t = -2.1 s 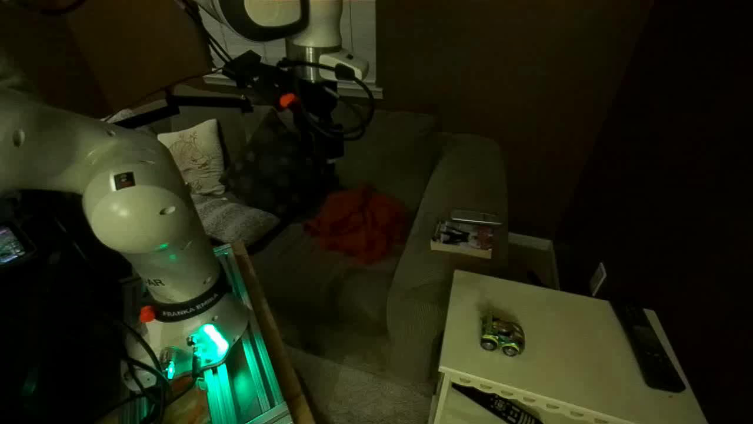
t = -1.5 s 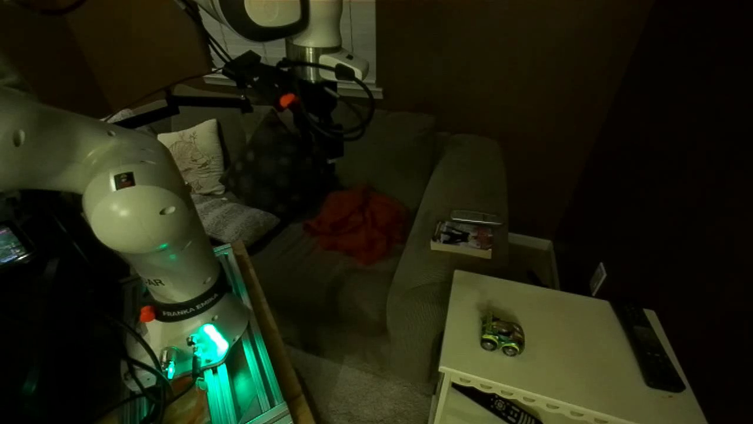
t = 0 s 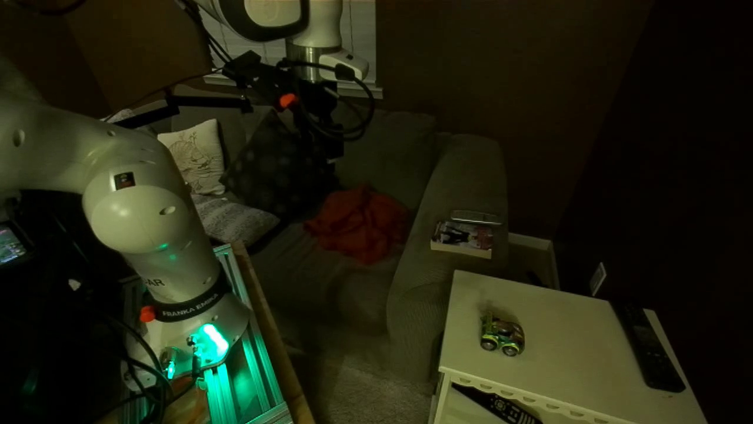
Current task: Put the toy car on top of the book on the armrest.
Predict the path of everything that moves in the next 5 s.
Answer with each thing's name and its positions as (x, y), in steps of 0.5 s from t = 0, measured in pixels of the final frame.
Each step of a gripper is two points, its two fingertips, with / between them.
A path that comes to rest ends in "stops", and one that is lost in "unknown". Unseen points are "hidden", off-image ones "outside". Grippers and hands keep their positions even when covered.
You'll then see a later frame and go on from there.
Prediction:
gripper: (331, 171)/(311, 152) (331, 171)/(311, 152) (331, 171)/(311, 152) (331, 171)/(311, 152) (336, 170)/(317, 151) (384, 165)/(372, 140) (397, 186)/(392, 152) (458, 213)/(458, 173) (481, 296)/(487, 256) (496, 314)/(500, 273) (499, 336)/(495, 298)

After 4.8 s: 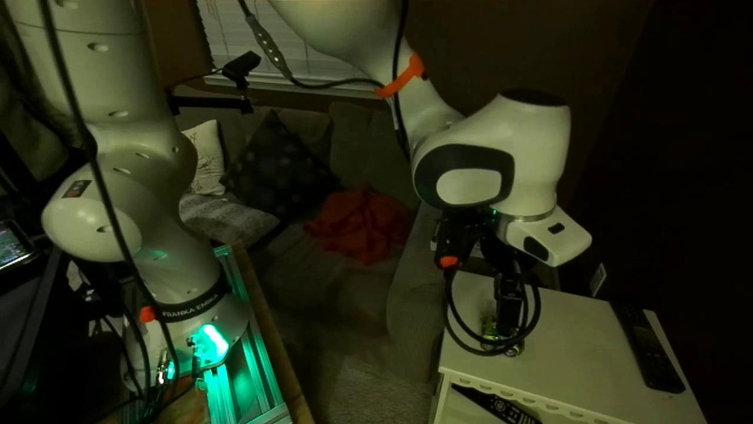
green toy car: (501, 336) (501, 336) (501, 336) (472, 305) (443, 274) (437, 252) (446, 236) (461, 221) (478, 231) (474, 233) (468, 232)
gripper: (504, 329)/(501, 289) (501, 347)/(498, 309) (505, 351)/(503, 318) (506, 350)/(505, 325) (453, 290)/(448, 272) (441, 256)/(429, 242) (448, 241)/(434, 230) (477, 220)/(460, 212) (493, 232)/(476, 223) (490, 236)/(474, 226) (487, 234)/(468, 223)

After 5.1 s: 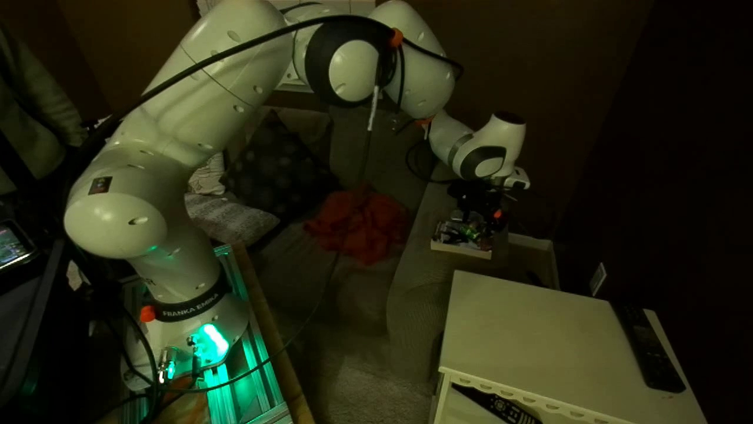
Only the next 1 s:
gripper: (489, 235)/(467, 222) (485, 230)/(460, 216) (493, 200)/(466, 191)

